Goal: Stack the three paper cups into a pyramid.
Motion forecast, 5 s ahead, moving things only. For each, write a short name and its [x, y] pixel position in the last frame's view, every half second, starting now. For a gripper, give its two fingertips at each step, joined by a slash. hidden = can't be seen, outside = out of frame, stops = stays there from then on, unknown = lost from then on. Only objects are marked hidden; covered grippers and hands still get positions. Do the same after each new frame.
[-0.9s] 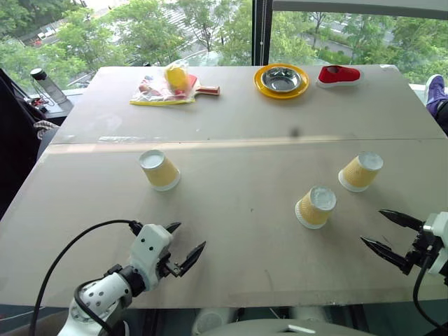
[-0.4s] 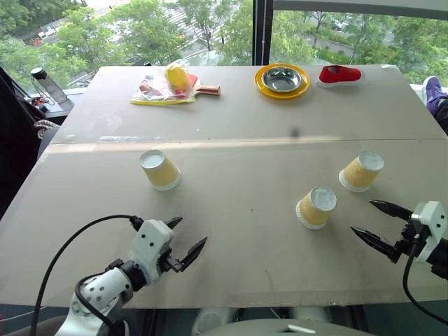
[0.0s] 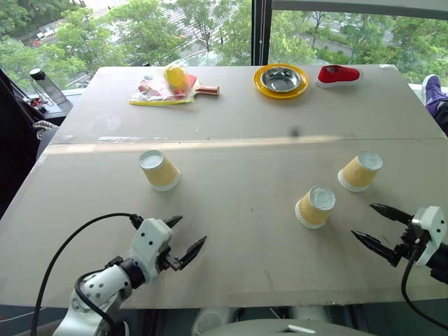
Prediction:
yellow paper cup: [315, 208] [313, 207] [310, 204] [303, 196] [274, 178] [245, 167] [236, 163] stops
yellow paper cup: [360, 172] [357, 171] [354, 170] [352, 169] [349, 168] [347, 166] [348, 166] [347, 166] [337, 164] [313, 158] [275, 161]
yellow paper cup: [160, 170] [158, 171] [155, 172] [153, 173] [149, 175] [145, 176] hidden [146, 176] stops
left gripper: [183, 216]/[207, 235] [211, 186]/[227, 220] [219, 198]/[230, 239] [218, 195]/[229, 237] [191, 181]/[207, 214] [165, 181]/[184, 208] [199, 167]/[216, 197] [233, 158]/[247, 192] [235, 159]/[250, 193] [215, 166]/[233, 195] [191, 178]/[214, 203]
right gripper: [369, 204]/[351, 230] [335, 191]/[318, 218] [325, 184]/[309, 212] [315, 178]/[298, 199] [284, 160]/[267, 178] [257, 146]/[239, 168] [314, 125]/[286, 146] [361, 137]/[329, 149] [358, 144]/[329, 152] [325, 138]/[304, 148] [280, 142]/[264, 153]

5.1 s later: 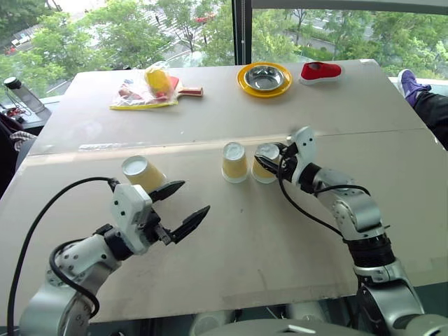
yellow paper cup: [146, 176] [143, 176] [143, 176] [148, 175] [151, 174] [148, 165] [184, 147] [220, 129] [249, 116] [251, 124] [253, 132]
left gripper: [186, 181]/[210, 205] [181, 176]/[206, 200] [183, 181]/[210, 203] [150, 178]/[186, 192] [106, 176]/[145, 176] [119, 162]/[154, 161] [166, 136]/[193, 142] [212, 109]/[231, 124] [250, 90]/[262, 110] [251, 98]/[264, 121] [253, 105]/[266, 133]
right gripper: [270, 144]/[253, 155] [261, 143]/[245, 155] [276, 139]/[254, 158] [293, 162]/[277, 188] [294, 161]/[286, 199] [298, 159]/[286, 195] [316, 155]/[301, 189] [335, 150]/[316, 183] [352, 152]/[331, 182] [354, 153]/[333, 184] [356, 154]/[335, 185]

